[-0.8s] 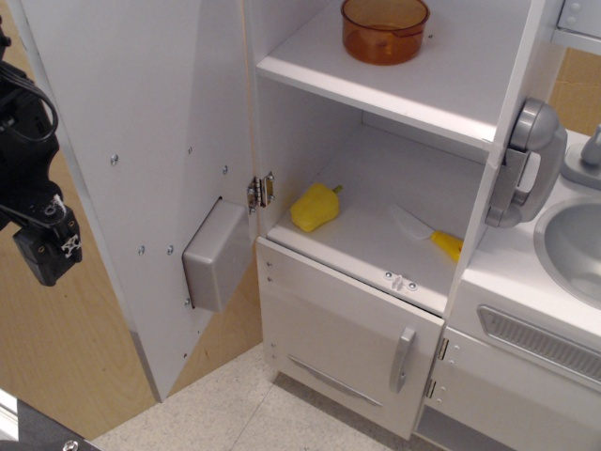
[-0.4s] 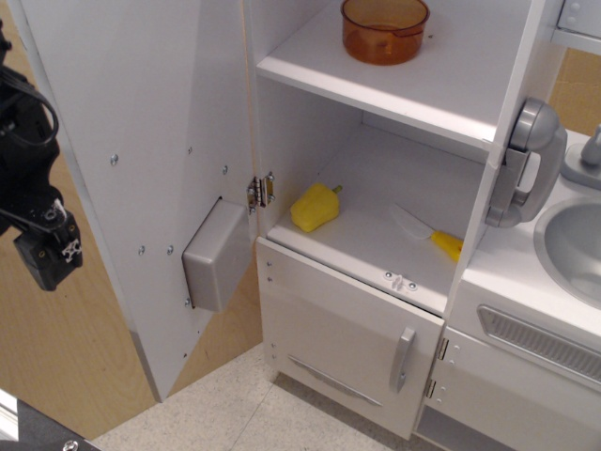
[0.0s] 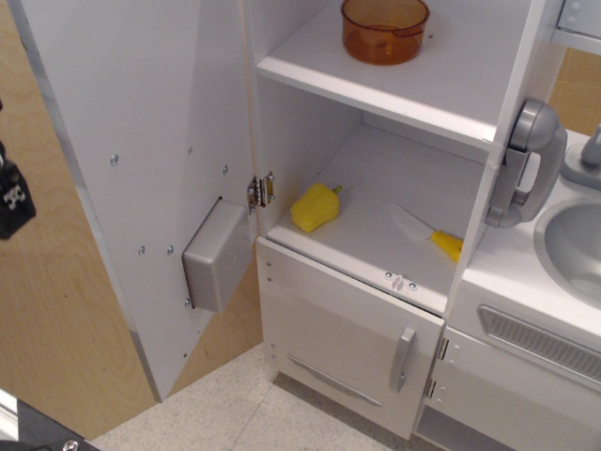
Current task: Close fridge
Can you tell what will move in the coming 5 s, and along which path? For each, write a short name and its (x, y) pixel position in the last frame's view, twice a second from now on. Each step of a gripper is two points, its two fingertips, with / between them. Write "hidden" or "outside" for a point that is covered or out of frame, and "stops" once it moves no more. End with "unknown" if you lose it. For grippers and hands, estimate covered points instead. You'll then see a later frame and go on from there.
white fridge door with dispenser: (157, 152) (158, 153) (165, 154) (223, 158) (294, 158) (343, 154) (362, 148) (371, 143) (378, 139) stops
black robot gripper: (0, 207)/(4, 238) (0, 139)/(11, 162) (0, 113)/(69, 132) (87, 123)/(159, 143) (176, 100)/(247, 118) (225, 81)/(294, 97) (239, 70)/(307, 84) (248, 62)/(315, 73) (254, 57)/(320, 66) (243, 72)/(311, 82) (231, 88)/(301, 100)

